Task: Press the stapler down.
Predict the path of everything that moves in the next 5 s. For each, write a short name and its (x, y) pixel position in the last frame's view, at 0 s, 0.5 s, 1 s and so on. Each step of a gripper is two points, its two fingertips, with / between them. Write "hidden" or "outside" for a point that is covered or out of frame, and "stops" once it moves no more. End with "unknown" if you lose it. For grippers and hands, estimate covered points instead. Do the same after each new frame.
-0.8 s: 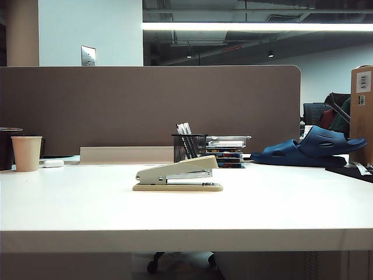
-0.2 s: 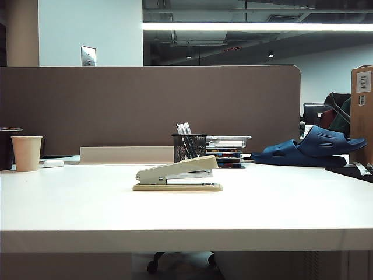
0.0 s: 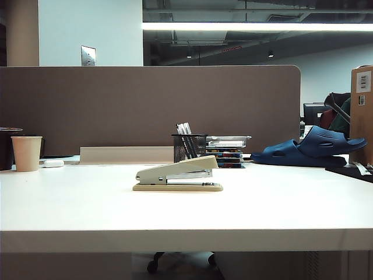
robot's right gripper: outside outside outside outside outside (256, 52)/(256, 52) (223, 107)/(223, 107) (214, 131)/(214, 131) (211, 148)/(211, 148) (206, 154)/(206, 154) (207, 159)/(207, 159)

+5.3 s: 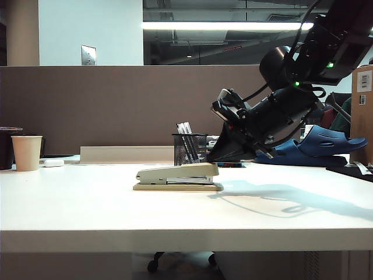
robot's right gripper: (208, 163)/(208, 163) (209, 164)/(209, 164) (209, 163)/(209, 163) (204, 142)/(204, 142) (245, 52)/(245, 52) outside outside outside outside outside outside

